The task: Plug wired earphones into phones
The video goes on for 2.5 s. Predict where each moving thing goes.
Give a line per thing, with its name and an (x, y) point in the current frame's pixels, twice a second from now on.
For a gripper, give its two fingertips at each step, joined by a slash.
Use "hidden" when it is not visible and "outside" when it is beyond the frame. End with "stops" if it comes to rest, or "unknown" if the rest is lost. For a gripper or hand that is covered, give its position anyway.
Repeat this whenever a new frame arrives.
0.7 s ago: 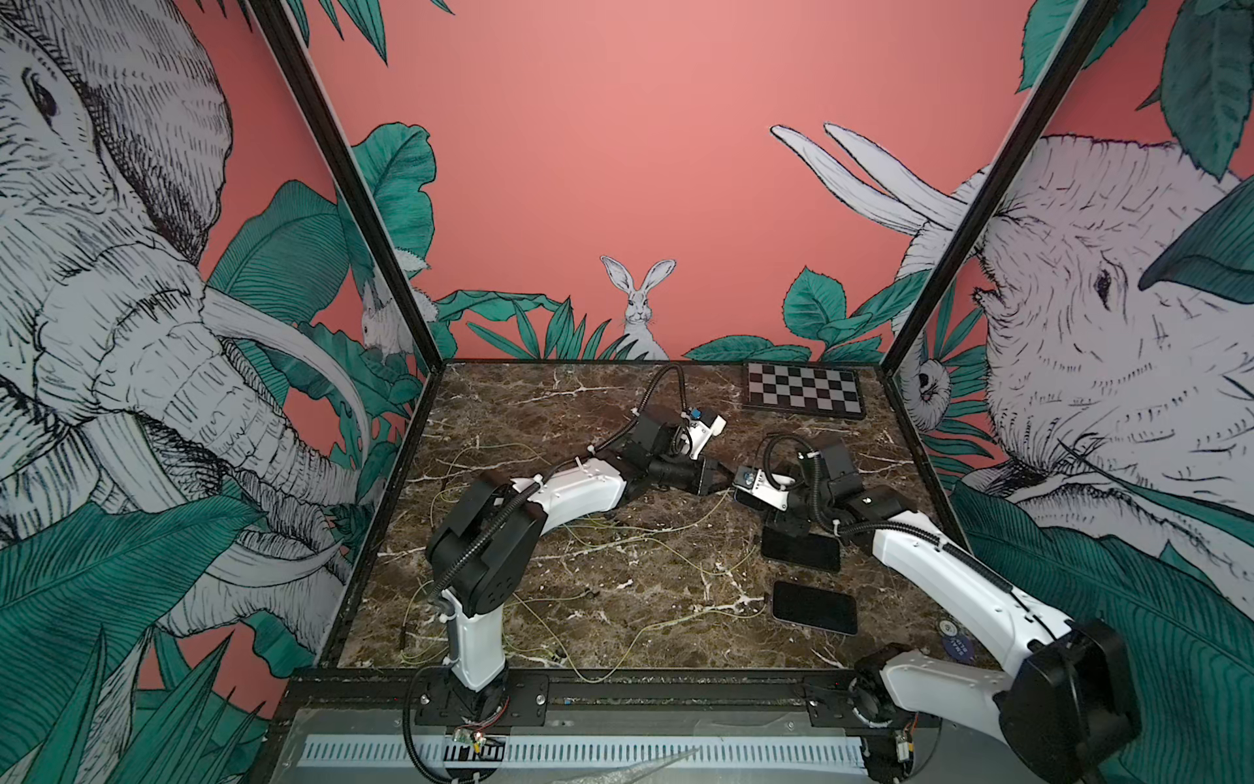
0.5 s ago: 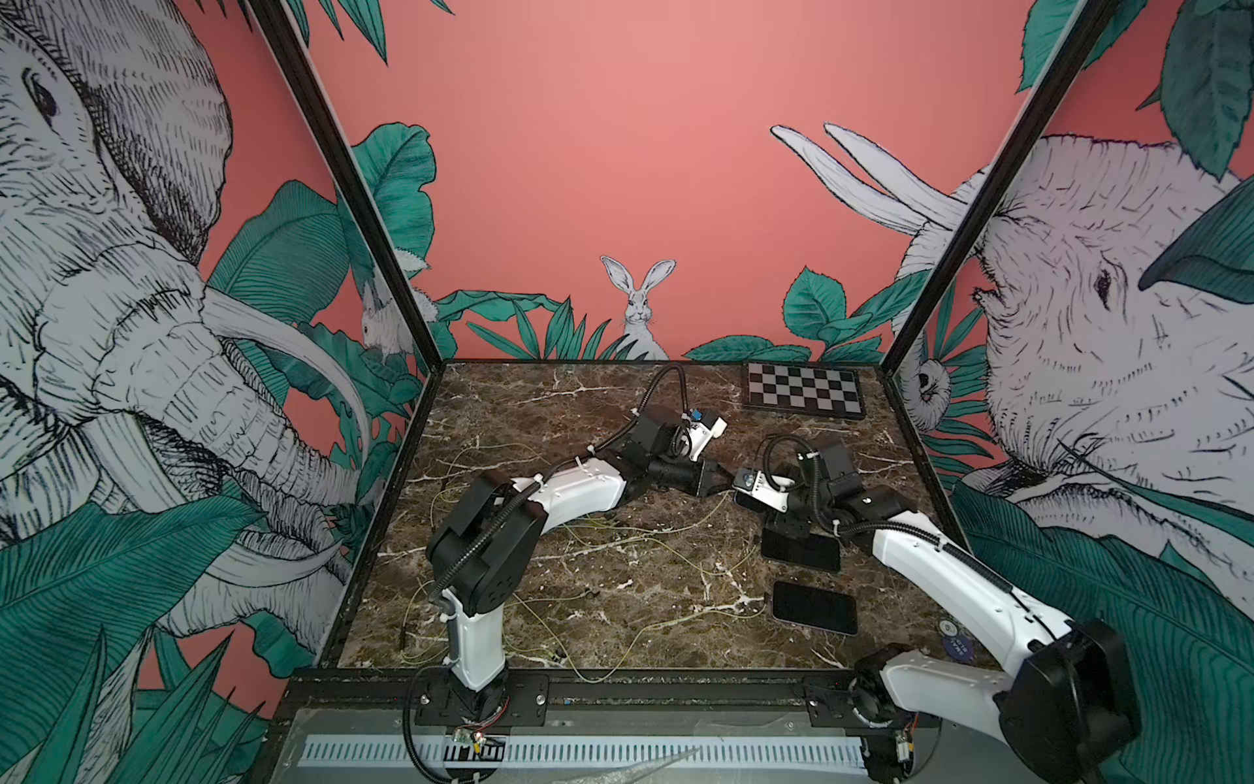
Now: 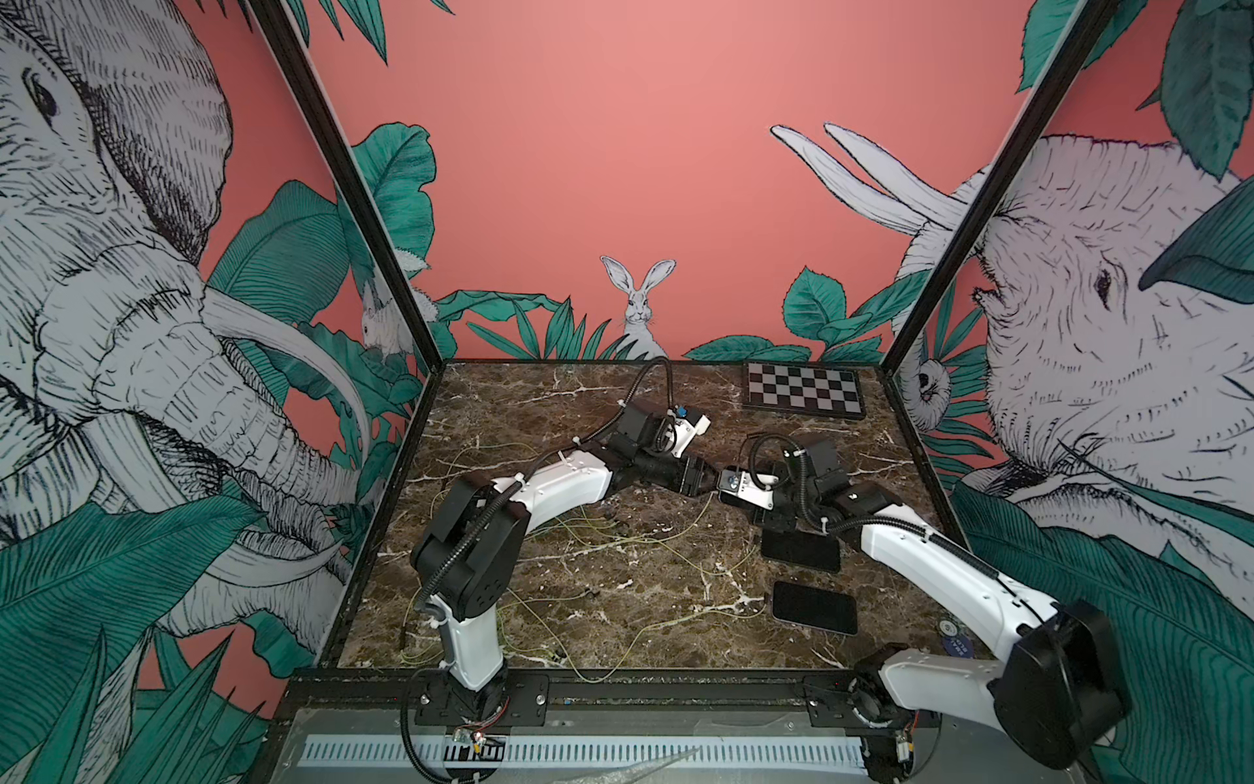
dark smartphone: (756, 500) (761, 497) (776, 499) (786, 502) stops
left gripper: (719, 474)/(715, 484) (700, 476)/(689, 491) (663, 471)/(650, 493) (624, 464)/(611, 493) (571, 474)/(563, 501) (540, 492)/(536, 516)
right gripper: (756, 519)/(766, 492) (763, 513)/(771, 487) (774, 514)/(782, 488) (790, 510)/(799, 487) (798, 513)/(809, 495) (797, 516)/(809, 500)

